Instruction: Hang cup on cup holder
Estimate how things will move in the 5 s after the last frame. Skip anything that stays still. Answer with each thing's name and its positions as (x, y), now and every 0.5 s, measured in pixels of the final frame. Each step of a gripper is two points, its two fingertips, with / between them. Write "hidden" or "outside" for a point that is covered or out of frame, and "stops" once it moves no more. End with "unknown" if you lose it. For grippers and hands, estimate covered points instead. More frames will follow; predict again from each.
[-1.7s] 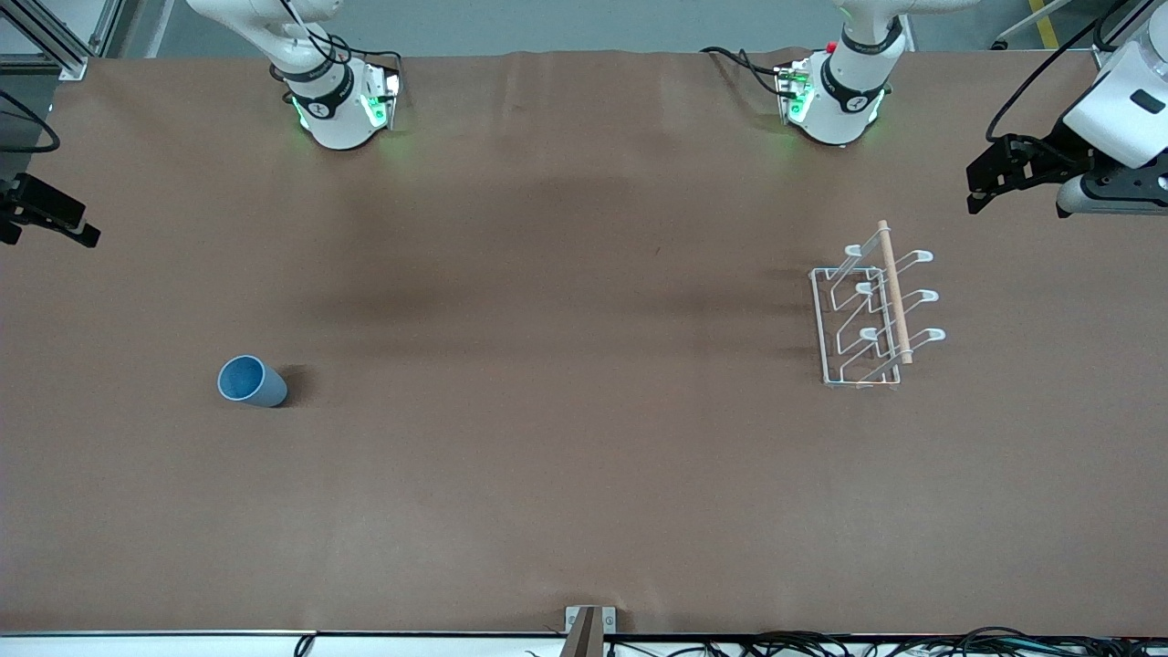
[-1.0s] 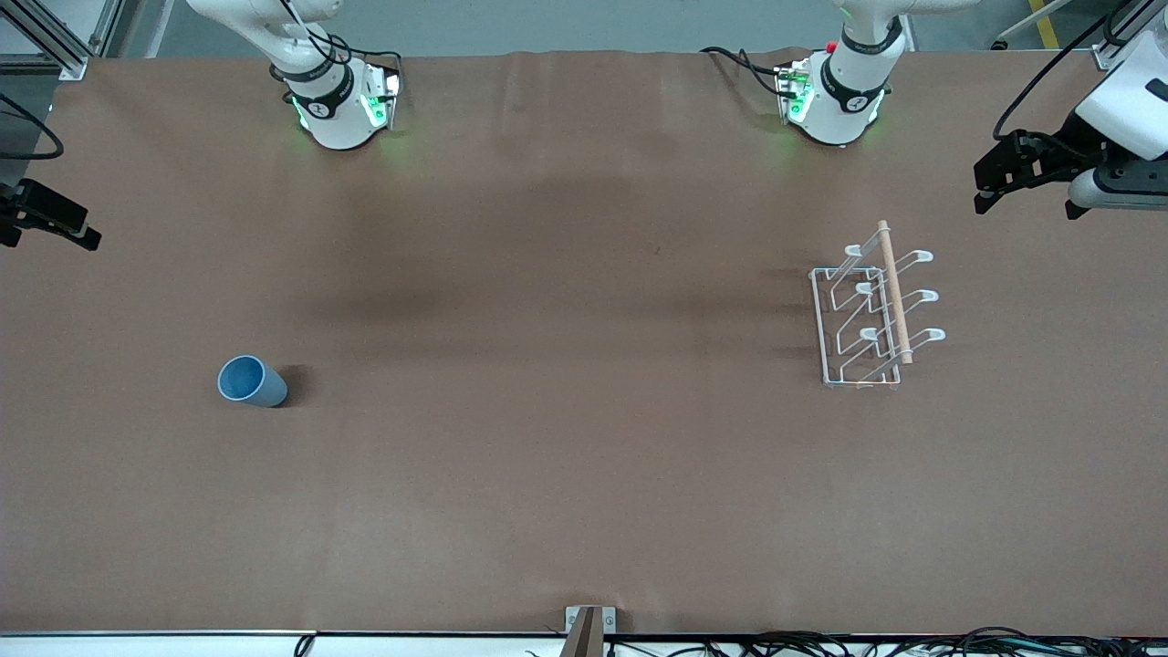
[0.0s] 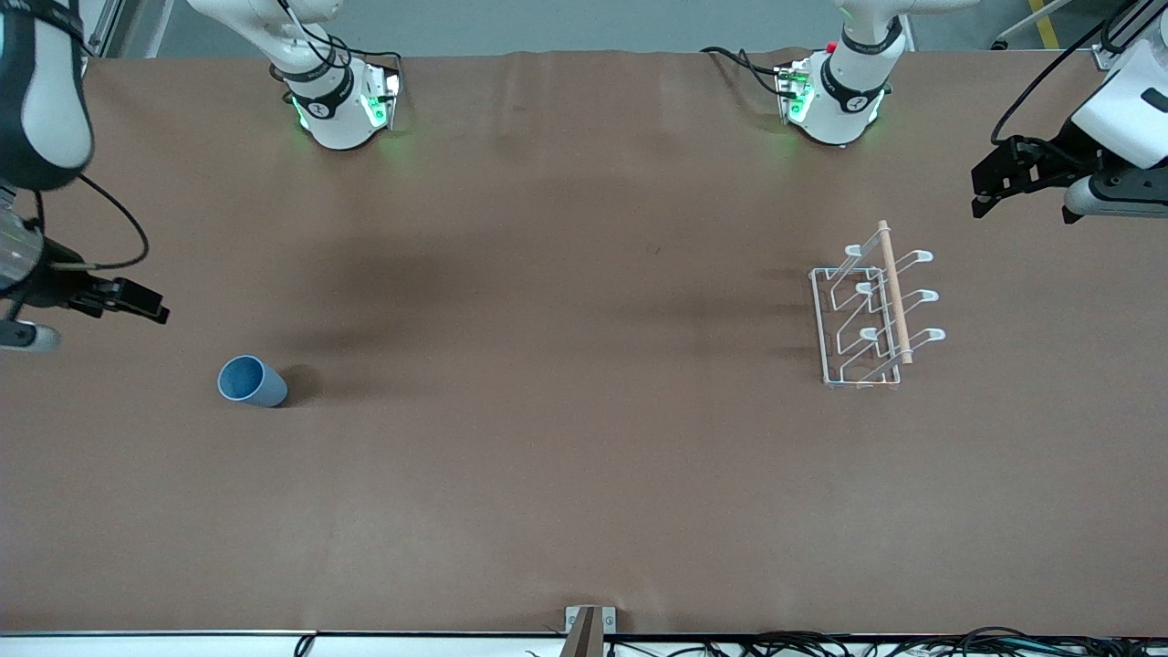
blue cup: (252, 381) (253, 381) (254, 381) (256, 381) (273, 357) (301, 330) (369, 296) (426, 281) (460, 275) (464, 269) (465, 266)
robot's left gripper: (979, 212)/(1063, 217) (975, 218)/(1058, 223) (961, 215)/(1044, 222) (959, 215)/(1042, 222) (948, 213)/(1029, 222) (900, 196)/(981, 213) (761, 148)/(835, 182) (603, 117)/(664, 168) (496, 163)/(546, 220) (456, 215)/(499, 268) (462, 234)/(499, 286)
robot's right gripper: (104, 310)/(163, 316) (160, 342)/(207, 349) (197, 367)/(239, 375) (227, 375)/(239, 378) (225, 368)/(227, 368) (273, 328)/(275, 328) (347, 293)/(348, 292) (412, 294)/(412, 293) (448, 280)/(447, 280) (455, 275)/(455, 274) (456, 273)/(456, 273)

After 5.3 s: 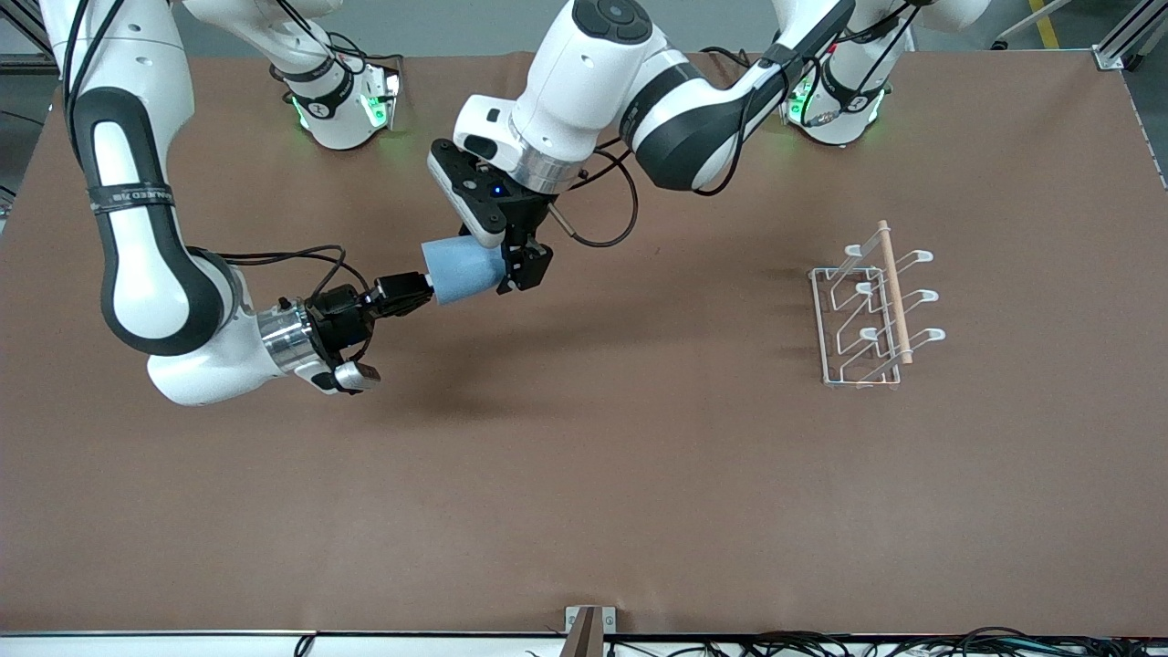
blue cup: (465, 266) (465, 270) (504, 283) (609, 314) (773, 334) (863, 333) (879, 328) (873, 323) (867, 319) (861, 325) (855, 337)
robot's left gripper: (465, 239)/(500, 291) (465, 254)/(491, 299) (472, 264)/(496, 305) (584, 288)/(609, 329) (803, 311)/(831, 353) (883, 311)/(898, 356) (913, 312)/(918, 359) (899, 302)/(907, 344) (891, 298)/(902, 336) (878, 298)/(896, 341) (826, 301)/(877, 326)
robot's right gripper: (456, 273)/(456, 272) (456, 277)/(456, 275) (455, 274)/(453, 270) (428, 301)/(430, 290) (311, 337)/(339, 322) (127, 356)/(176, 345) (34, 331)/(112, 316) (46, 278)/(122, 273) (69, 237)/(137, 240) (31, 245)/(101, 253) (28, 258)/(98, 268)

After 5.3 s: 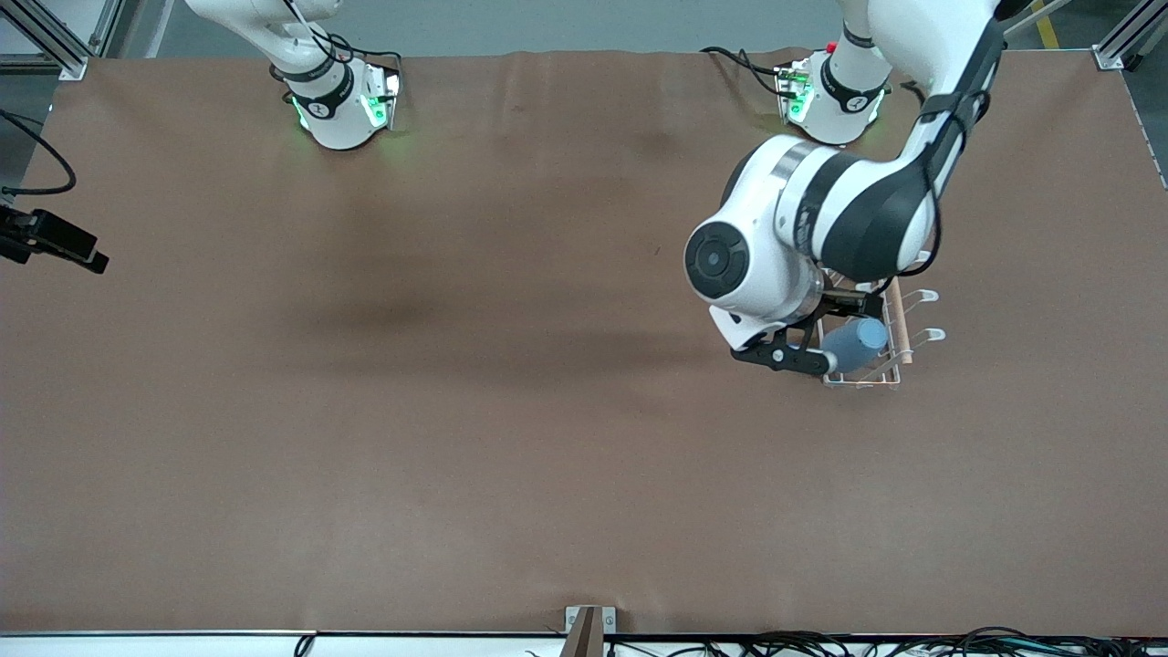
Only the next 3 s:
robot's left gripper: (804, 303)/(867, 310) (857, 284)/(938, 273) (910, 222)/(999, 214) (986, 188)/(1073, 186) (980, 168)/(1061, 168) (974, 175)/(1055, 176) (970, 189)/(1053, 191)

